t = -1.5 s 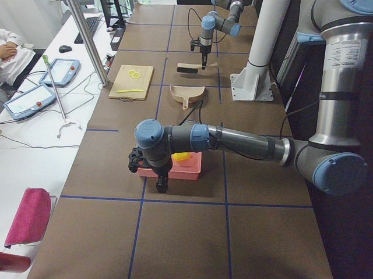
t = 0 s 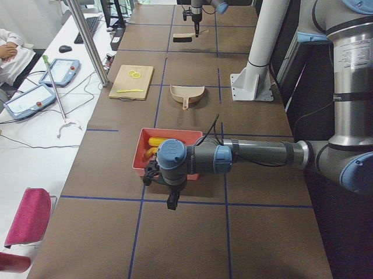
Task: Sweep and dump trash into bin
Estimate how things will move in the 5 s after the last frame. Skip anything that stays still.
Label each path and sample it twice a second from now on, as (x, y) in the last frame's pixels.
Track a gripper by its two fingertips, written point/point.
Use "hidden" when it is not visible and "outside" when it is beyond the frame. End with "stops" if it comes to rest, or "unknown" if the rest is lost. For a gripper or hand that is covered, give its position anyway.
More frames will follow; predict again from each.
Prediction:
wooden hand brush with black bristles: (186, 37) (189, 33) (191, 29) stops
robot's left gripper: (175, 205)/(181, 184) (175, 205)/(181, 184) (175, 206)/(180, 184) (174, 206)/(180, 184) (175, 206)/(180, 184) (175, 207)/(180, 185) (178, 210)/(183, 188) (179, 213)/(184, 191) stops
robot's right gripper: (197, 37)/(196, 35) (200, 29)/(200, 28) (201, 28)/(201, 27) (202, 27)/(202, 25) (201, 28)/(201, 26) (199, 26)/(199, 21) (199, 17)/(198, 12) (198, 4)/outside outside stops

